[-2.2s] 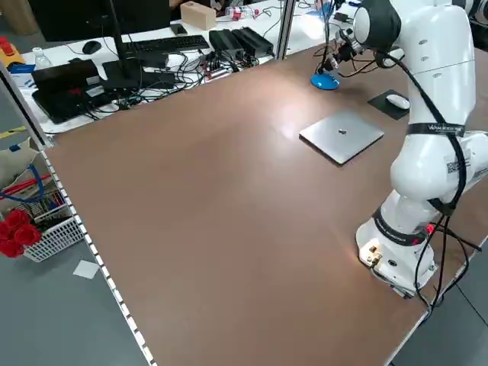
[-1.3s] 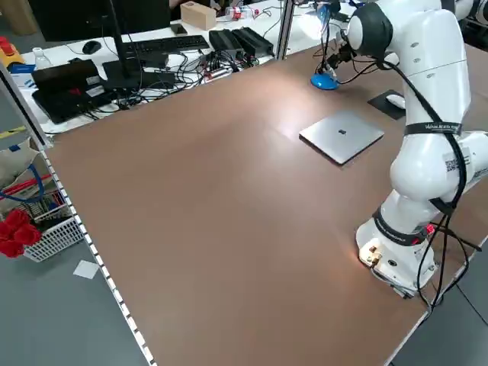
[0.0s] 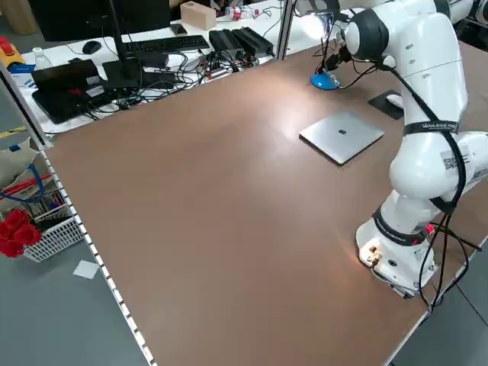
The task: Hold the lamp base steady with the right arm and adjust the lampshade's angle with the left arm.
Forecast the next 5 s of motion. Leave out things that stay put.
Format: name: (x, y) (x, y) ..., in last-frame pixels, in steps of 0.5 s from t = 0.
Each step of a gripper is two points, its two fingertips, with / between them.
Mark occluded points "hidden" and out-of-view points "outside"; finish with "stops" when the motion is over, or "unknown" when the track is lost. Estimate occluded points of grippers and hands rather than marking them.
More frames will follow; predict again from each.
left gripper: (321, 15)/(332, 21) (322, 15)/(332, 21) (321, 15)/(332, 20) (321, 15)/(332, 20) (320, 16)/(332, 19) (319, 16)/(332, 17) (319, 17)/(333, 16) (318, 17)/(334, 15) (317, 16)/(336, 13) (316, 15)/(337, 10) (316, 12)/(334, 8)

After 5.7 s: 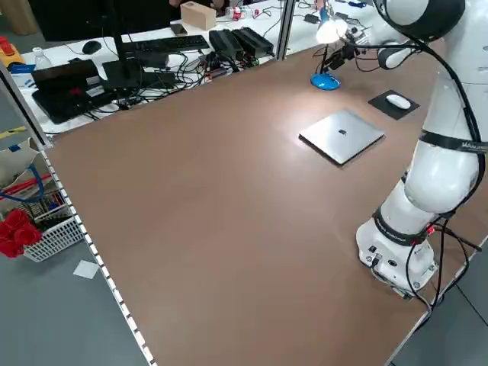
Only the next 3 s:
right gripper: (321, 65)/(328, 71) (342, 51)/(348, 57) (357, 36)/(362, 40) (364, 20)/(369, 23) (376, 10)/(380, 13) stops

